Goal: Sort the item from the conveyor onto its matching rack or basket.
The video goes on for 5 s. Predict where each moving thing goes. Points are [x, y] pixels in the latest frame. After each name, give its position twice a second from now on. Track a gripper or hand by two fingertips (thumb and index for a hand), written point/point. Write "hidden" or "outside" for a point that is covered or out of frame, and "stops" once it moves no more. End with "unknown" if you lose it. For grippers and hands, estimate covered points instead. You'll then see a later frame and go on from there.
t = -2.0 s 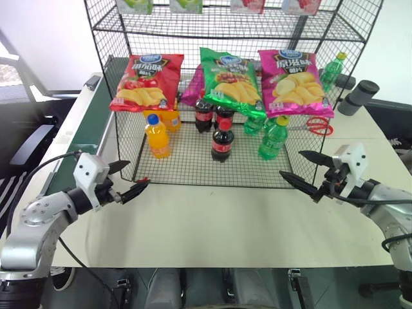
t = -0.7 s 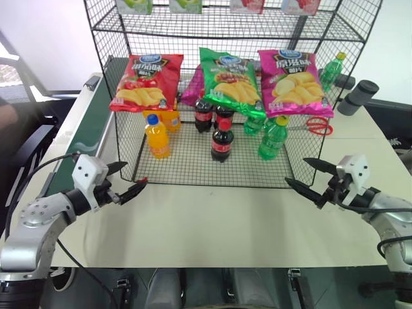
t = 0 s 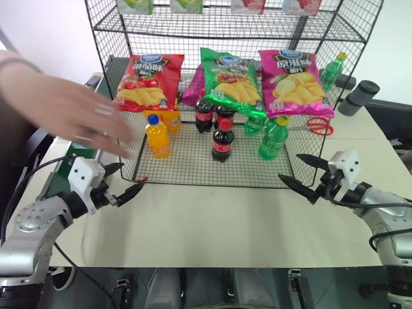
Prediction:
cola bottle with red cap: [222, 141] [222, 141] [202, 157] [62, 58] [80, 37] [108, 55] [107, 63] [101, 69] [96, 76] [91, 85] [85, 95]
left gripper: [124, 164]/[145, 182] [124, 162]/[145, 180] [124, 162]/[145, 181] [122, 163]/[143, 181] [111, 159]/[134, 175] [73, 154]/[104, 162] [45, 155]/[80, 154] [49, 152]/[84, 148] [49, 157]/[82, 153] [48, 161]/[81, 155] [48, 162]/[81, 157]
right gripper: [296, 155]/[278, 174] [297, 157]/[279, 176] [291, 155]/[273, 175] [288, 155]/[270, 174] [281, 154]/[263, 174] [261, 155]/[245, 175] [233, 156]/[219, 179] [229, 151]/[214, 174] [227, 153]/[211, 176] [225, 156]/[210, 180] [223, 159]/[209, 184]
human hand: [111, 146]/[131, 156] [223, 149]/[237, 148] [193, 149]/[207, 143] outside [61, 15]/[74, 15] [76, 26]/[88, 23] [18, 8]/[29, 1] outside outside outside outside

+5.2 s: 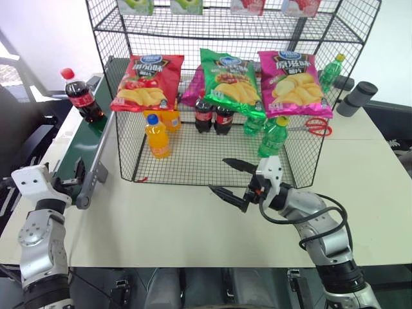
cola bottle with red cap: [83, 98] [76, 111] [68, 125] [60, 140] [53, 157] [50, 151] [103, 135] [185, 168] [197, 171] [204, 163] [213, 146]
left gripper: [48, 162]/[80, 157] [47, 162]/[80, 157] [46, 163]/[80, 158] [45, 163]/[79, 159] [47, 164]/[77, 161] [51, 156]/[77, 153] [107, 147]/[130, 152] [187, 172]/[197, 193] [198, 172]/[207, 198] [187, 173]/[199, 200] [165, 174]/[179, 197]
right gripper: [222, 160]/[208, 185] [221, 161]/[206, 187] [220, 162]/[205, 187] [218, 163]/[205, 188] [217, 164]/[204, 189] [218, 162]/[205, 187] [213, 153]/[201, 179] [199, 153]/[187, 180] [197, 160]/[184, 184] [205, 153]/[190, 171] [217, 137]/[200, 150]

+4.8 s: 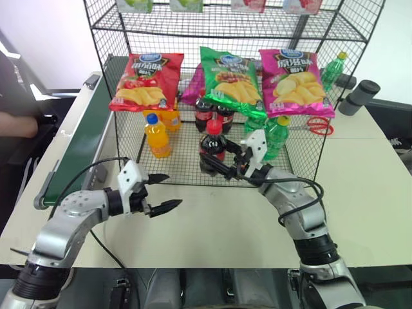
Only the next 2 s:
cola bottle with red cap: [212, 149] [214, 142] [217, 143] [219, 142] [220, 142]
left gripper: [170, 176]/[183, 200] [157, 170]/[174, 191] stops
right gripper: [216, 137]/[199, 154] [218, 136]/[202, 144] [229, 135]/[211, 147] [242, 135]/[222, 151] [255, 141]/[236, 160]

